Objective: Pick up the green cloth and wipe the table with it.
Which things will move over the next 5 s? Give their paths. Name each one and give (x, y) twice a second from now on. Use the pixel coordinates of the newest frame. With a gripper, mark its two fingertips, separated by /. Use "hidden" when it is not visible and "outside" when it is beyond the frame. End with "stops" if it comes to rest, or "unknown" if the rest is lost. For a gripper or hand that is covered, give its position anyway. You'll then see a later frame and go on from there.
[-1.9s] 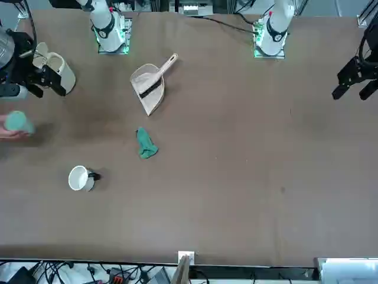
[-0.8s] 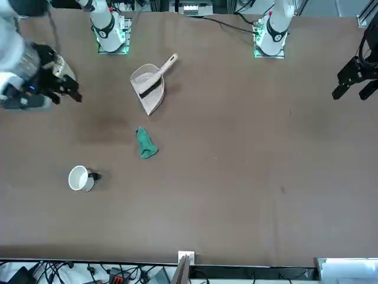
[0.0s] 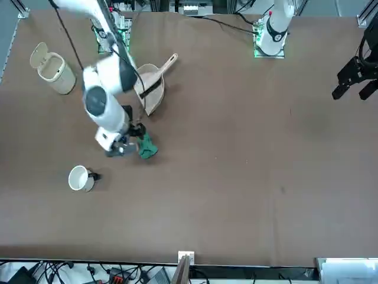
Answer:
green cloth: (146, 144) (146, 144) (146, 144) (144, 143) (133, 138) (112, 131) (90, 124) (87, 121) (103, 124) (119, 130) (104, 129)
left gripper: (130, 140)/(144, 138) (139, 145)/(152, 141) (144, 146)/(157, 143) (144, 144)/(151, 143) (133, 140)/(137, 139) (112, 133)/(115, 133) (90, 125)/(94, 126) (87, 124)/(90, 124) (106, 128)/(109, 129) (122, 137)/(126, 138) (103, 135)/(107, 137)

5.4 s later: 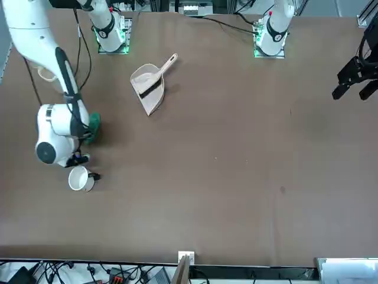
green cloth: (92, 128) (83, 127) (113, 130) (104, 129) (94, 129) (105, 132) (128, 137) (143, 140) (148, 138) stops
left gripper: (89, 134)/(92, 135) (83, 131)/(86, 134) (117, 135)/(119, 138) (103, 134)/(106, 137) (90, 133)/(92, 135) (108, 134)/(109, 137) (128, 139)/(130, 141) (144, 141)/(145, 144) (150, 141)/(152, 144) (145, 143)/(146, 147) (124, 141)/(124, 146)

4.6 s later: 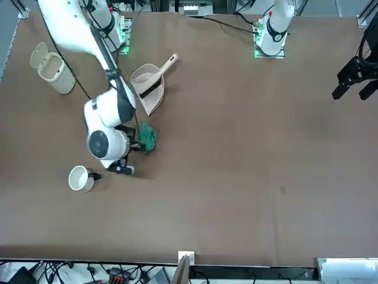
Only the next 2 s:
left gripper: (143, 144)/(144, 148) (118, 140)/(118, 146) (89, 124)/(98, 126) (60, 108)/(78, 107) (45, 99)/(68, 98)

